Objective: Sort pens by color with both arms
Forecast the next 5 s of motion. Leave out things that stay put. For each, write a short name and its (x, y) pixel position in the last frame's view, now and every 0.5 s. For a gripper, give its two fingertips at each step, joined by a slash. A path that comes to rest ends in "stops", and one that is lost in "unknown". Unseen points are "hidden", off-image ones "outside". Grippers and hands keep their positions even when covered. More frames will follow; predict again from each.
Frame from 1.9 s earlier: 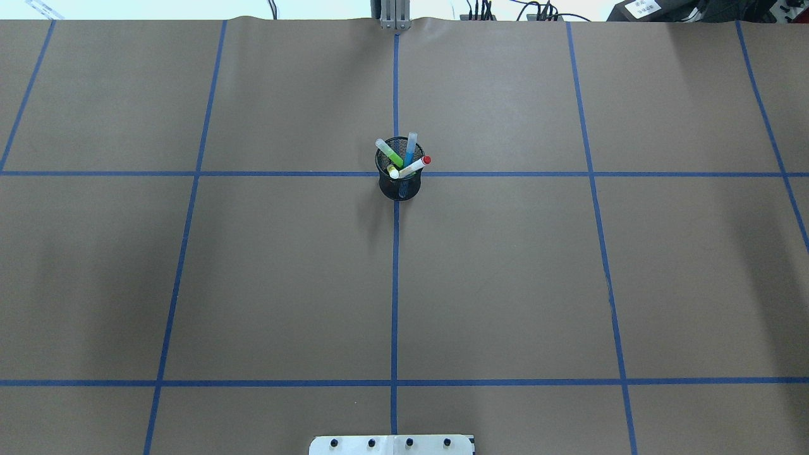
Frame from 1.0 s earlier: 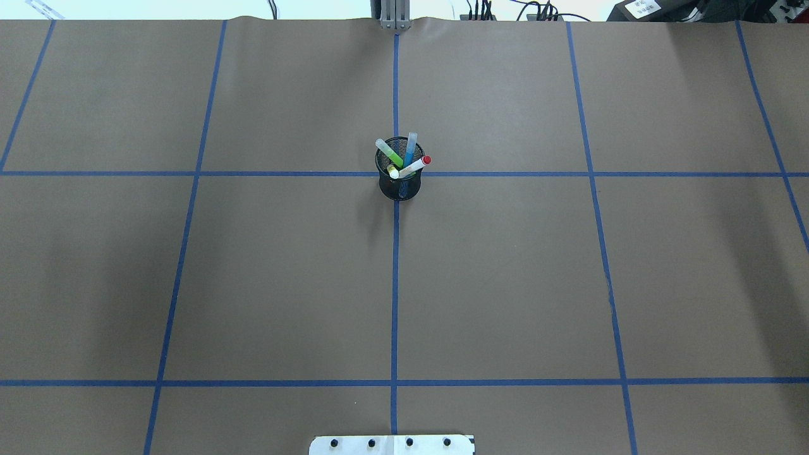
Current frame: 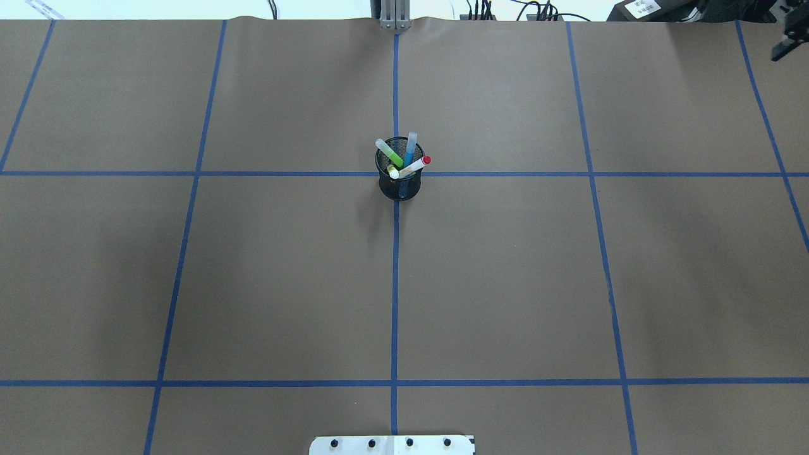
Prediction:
robot's left gripper: outside outside/(3, 80) (4, 83)/(60, 74) (56, 92)/(110, 81) (110, 107)/(163, 93) (132, 113)/(185, 99) (135, 113)/(188, 100) (139, 115)/(193, 103) (140, 115)/(193, 102) (143, 117)/(196, 105) (146, 119)/(200, 108)
robot's right gripper: (773, 59)/outside (638, 32)/(696, 55) (541, 39)/(596, 62) (465, 67)/(518, 84) (405, 81)/(454, 95) (404, 119)/(444, 131) (397, 140)/(430, 149) (397, 144)/(426, 151) (401, 143)/(425, 148) (404, 141)/(427, 145) (404, 138)/(427, 142)

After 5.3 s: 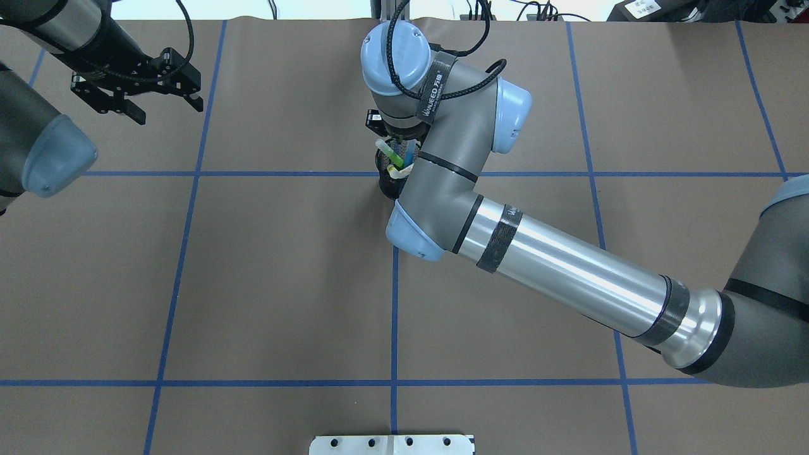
blue pen: (408, 161) (408, 161) (407, 157) (414, 136) (435, 101) (489, 100) (500, 103) (488, 91) (478, 83) (467, 83) (453, 99)
robot's left gripper: (147, 119)/(200, 107) (146, 118)/(200, 107) (146, 118)/(200, 107) (149, 117)/(202, 106) (193, 119)/(246, 102) (264, 119)/(312, 90) (325, 132)/(363, 93) (375, 178)/(403, 137) (396, 186)/(418, 145) (404, 183)/(422, 145) (412, 186)/(423, 161)
robot's right gripper: (402, 139)/(424, 142) (403, 143)/(420, 145) (405, 143)/(413, 145) (409, 121)/(418, 122) (430, 68)/(440, 70) (495, 68)/(505, 69) (503, 75)/(512, 76) (481, 52)/(490, 52) (475, 46)/(484, 46) (466, 50)/(474, 50) (450, 60)/(458, 60)

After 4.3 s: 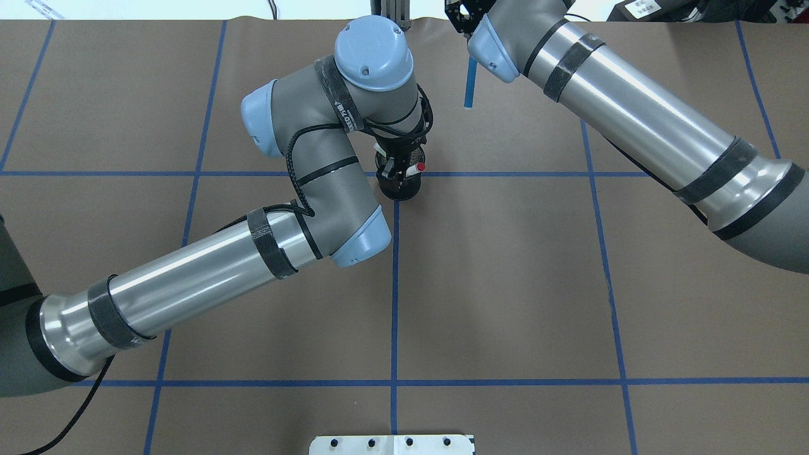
blue pen: (471, 77) (458, 93) (445, 108) stops
red and white marker: (406, 173) (405, 174) (403, 174) (402, 174) (400, 173) (399, 166) (406, 151) (418, 121) hidden hidden hidden
robot's left gripper: (402, 182)/(420, 142) (410, 184)/(423, 156) (415, 184)/(423, 167) (419, 177)/(423, 169) (418, 172)/(422, 164) (419, 164)/(423, 155) (429, 159)/(433, 150) (421, 121)/(428, 113) (420, 70)/(429, 64) (421, 54)/(429, 50) (421, 76)/(429, 72)
robot's right gripper: (471, 47)/(480, 47) (453, 57)/(462, 57) (449, 61)/(460, 61) (446, 45)/(483, 46) (521, 8)/(572, 16) (679, 6)/(733, 18) outside outside outside outside outside

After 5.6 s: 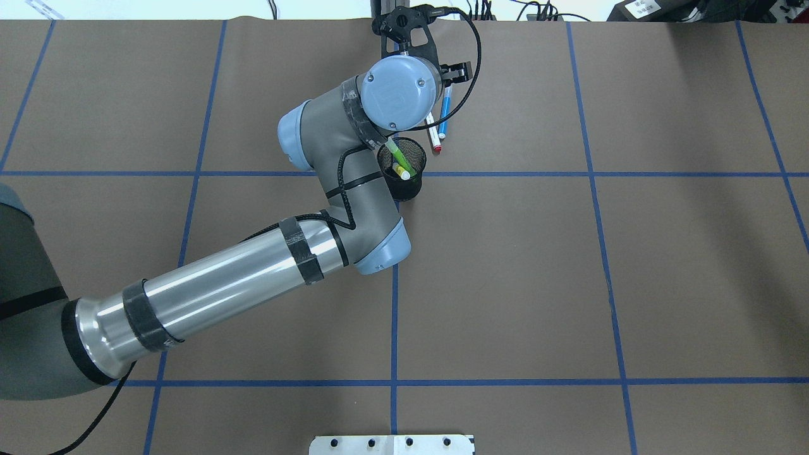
robot's left gripper: (406, 81)/(451, 72) (366, 72)/(417, 63) (234, 100)/(287, 95) (100, 135)/(154, 134) (21, 144)/(75, 145) outside/(8, 158) outside stops
robot's right gripper: outside outside outside outside outside (643, 71)/(704, 84) (475, 93)/(530, 90) (395, 109)/(445, 98) (382, 114)/(422, 104) (374, 140)/(410, 127) (378, 157)/(409, 143)

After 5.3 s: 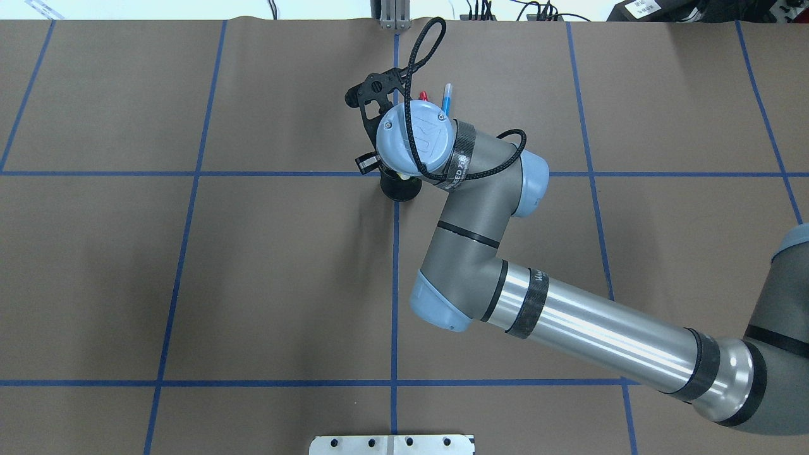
robot's right gripper: (384, 154)/(403, 145) (379, 150)/(397, 140) (375, 147)/(393, 137) (374, 145)/(391, 134) (372, 145)/(389, 134) (375, 148)/(393, 137) (380, 148)/(396, 138) (381, 144)/(396, 135) (384, 144)/(398, 136) (385, 141)/(399, 133) (388, 135)/(403, 126)

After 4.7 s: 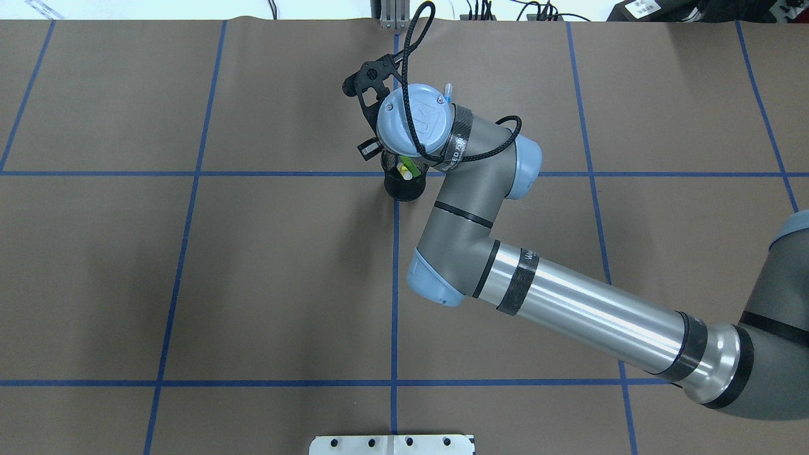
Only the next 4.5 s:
green pen: (406, 155) (408, 152) (410, 151) (407, 150) (400, 144) (403, 105) (408, 39) (399, 30) (408, 63) (408, 69)
robot's right gripper: (386, 138)/(400, 130) (392, 133)/(406, 124) (397, 130)/(408, 124) (396, 130)/(404, 126) (383, 121)/(391, 117) (393, 74)/(401, 71) outside outside (404, 29)/(412, 27) (400, 31)/(408, 29)

